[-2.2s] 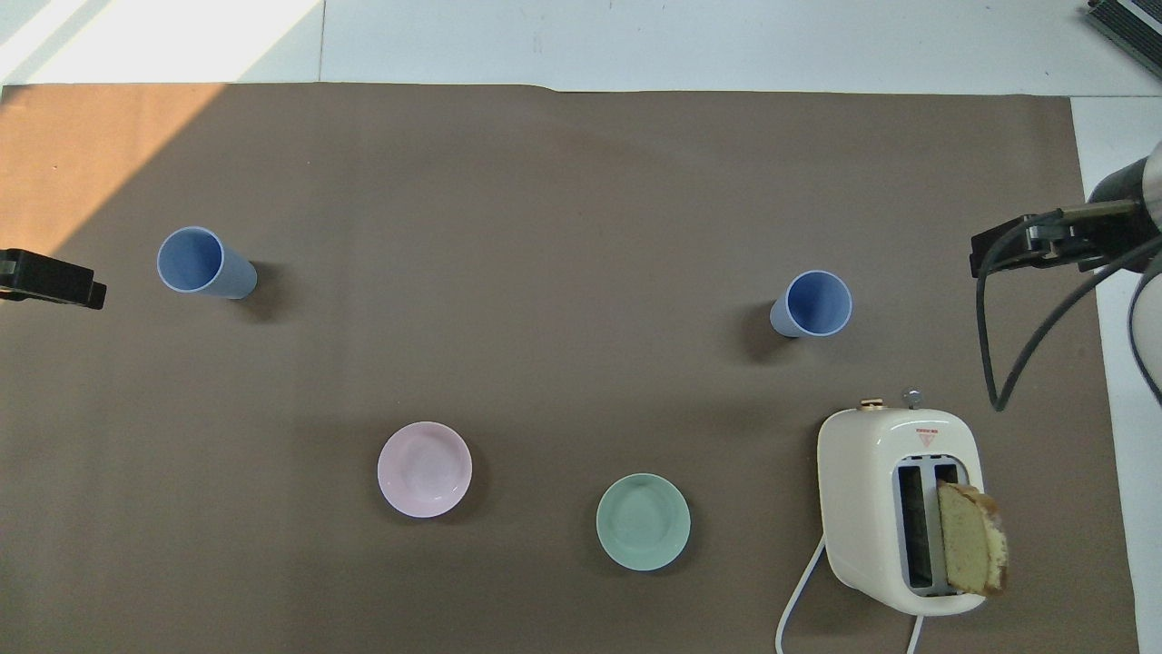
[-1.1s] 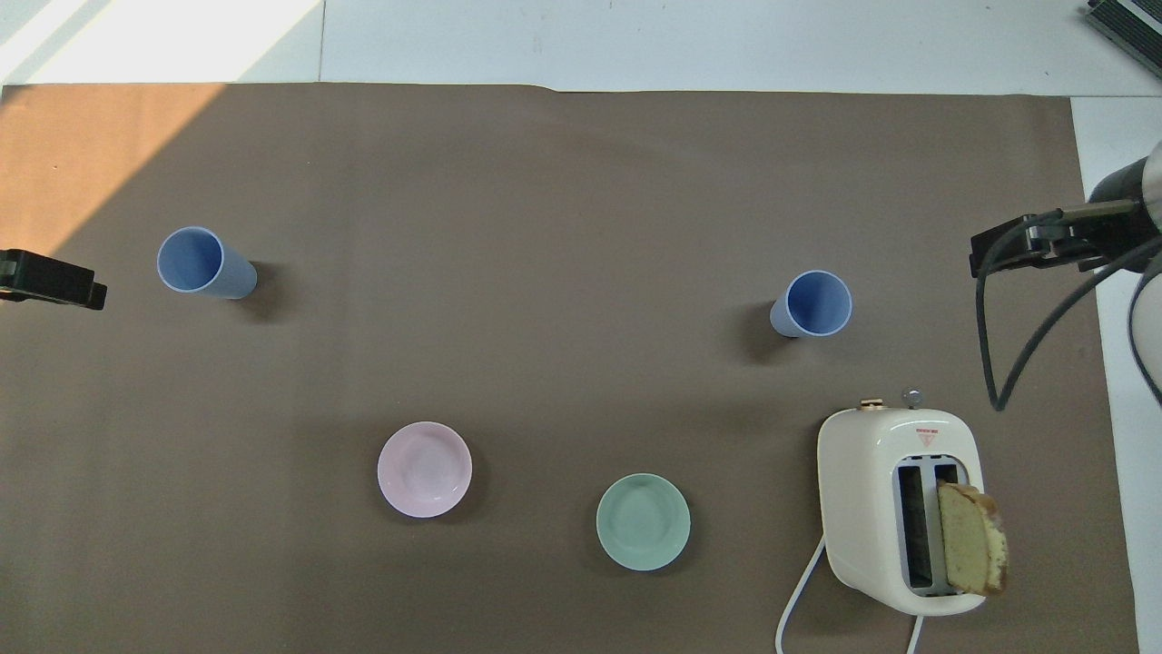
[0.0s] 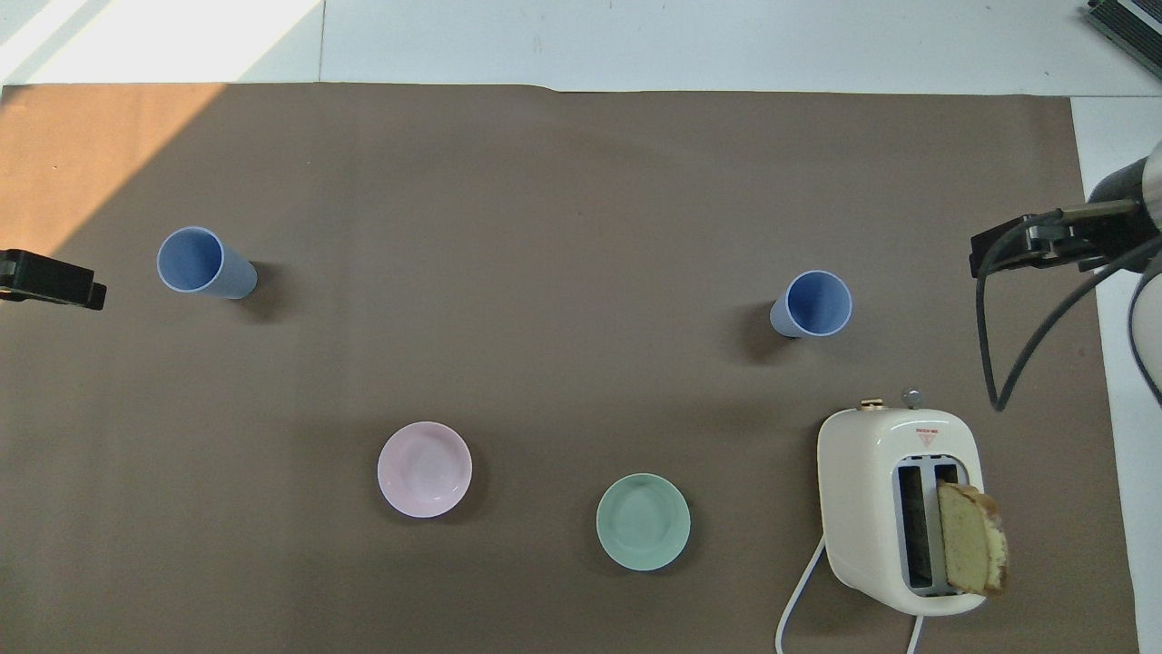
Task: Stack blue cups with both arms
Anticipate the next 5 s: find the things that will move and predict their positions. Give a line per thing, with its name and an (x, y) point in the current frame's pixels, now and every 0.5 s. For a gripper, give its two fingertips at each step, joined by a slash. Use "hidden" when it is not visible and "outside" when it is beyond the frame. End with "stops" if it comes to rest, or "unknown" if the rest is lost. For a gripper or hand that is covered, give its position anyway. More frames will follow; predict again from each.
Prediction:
blue cup: (205, 265) (205, 265) (205, 265) (205, 265) (205, 265) (205, 265) (205, 265) (205, 265) (205, 265) (226, 258) (334, 254)
robot's left gripper: (92, 295)/outside (92, 295)/outside (93, 295)/outside (94, 295)/outside (86, 274)/outside (106, 221)/(11, 208) (135, 215)/(55, 200) (186, 225)/(117, 212) (194, 263)/(132, 253) (184, 254)/(173, 252) (299, 242)/(296, 242)

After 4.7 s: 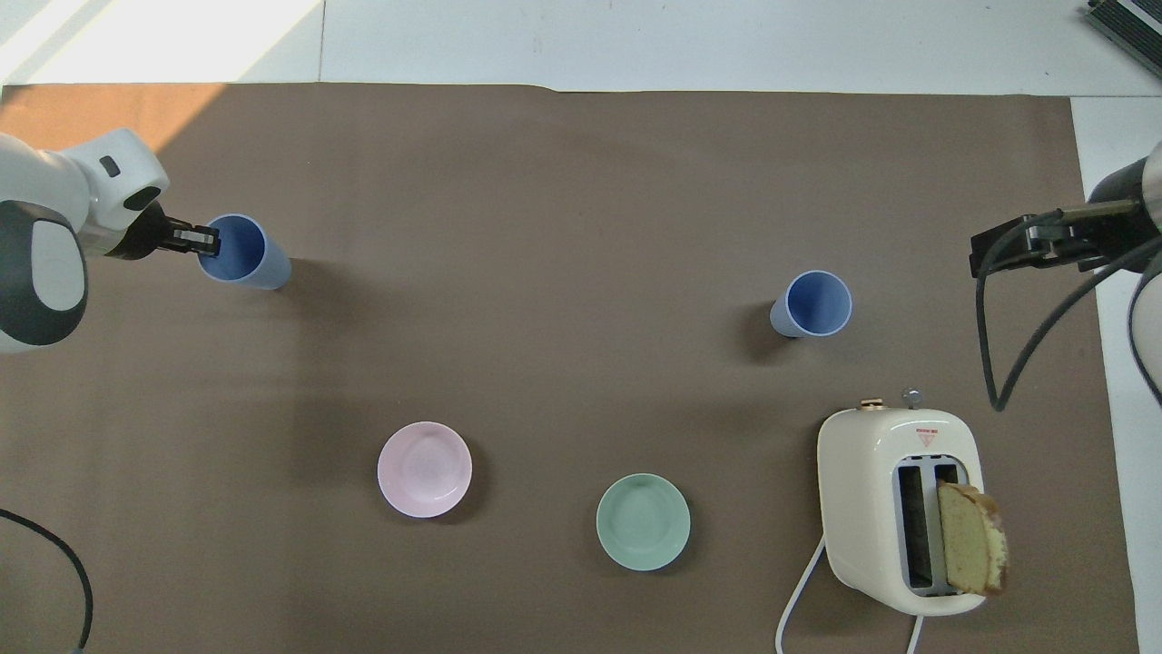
blue cup: (241, 253) (412, 256) (519, 307) (523, 301) stops
blue cup: (812, 305) (812, 305) (812, 305) (812, 305) (812, 305) (812, 305) (812, 305) (812, 305) (811, 305) (808, 307) (806, 267)
robot's left gripper: (209, 244)/(206, 243) (383, 253)/(380, 253) (498, 292)/(487, 298) (514, 288)/(453, 315) (386, 258)/(313, 272) (220, 263)/(138, 265) (143, 270)/(53, 266) (100, 294)/(4, 292) (95, 305)/outside (91, 297)/outside (89, 297)/outside
robot's right gripper: (1081, 259)/(980, 265) (1081, 259)/(980, 265) (1081, 259)/(980, 265) (1082, 259)/(980, 265) (1085, 258)/(983, 264) (1026, 261)/(936, 266) (927, 287)/(855, 292) (903, 303)/(836, 307) (851, 310)/(809, 315) (832, 308)/(829, 309) (832, 271)/(829, 271)

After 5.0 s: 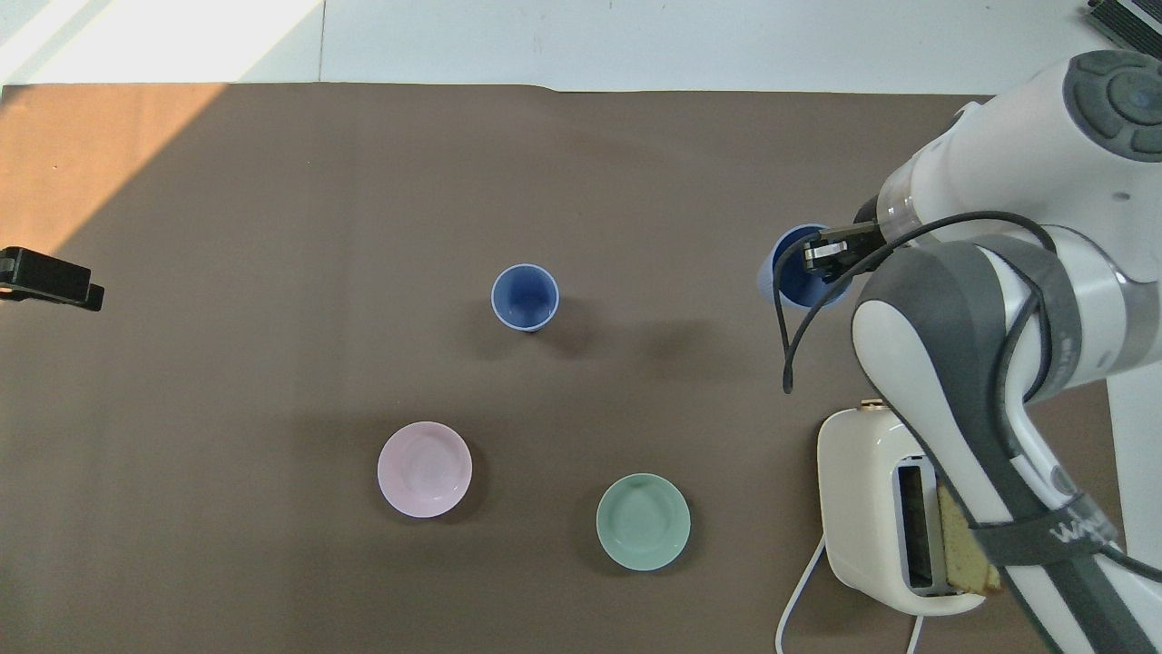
blue cup: (806, 267) (627, 292) (531, 302) (525, 298) stops
robot's right gripper: (832, 271)/(829, 271) (667, 287)/(663, 287) (570, 315)/(568, 315) (564, 303)/(561, 303) (555, 301)/(552, 300) (561, 299)/(558, 298) (577, 286)/(545, 284) (638, 281)/(563, 273) (810, 244)/(724, 247) (997, 225)/(900, 233) (969, 257)/(881, 260)

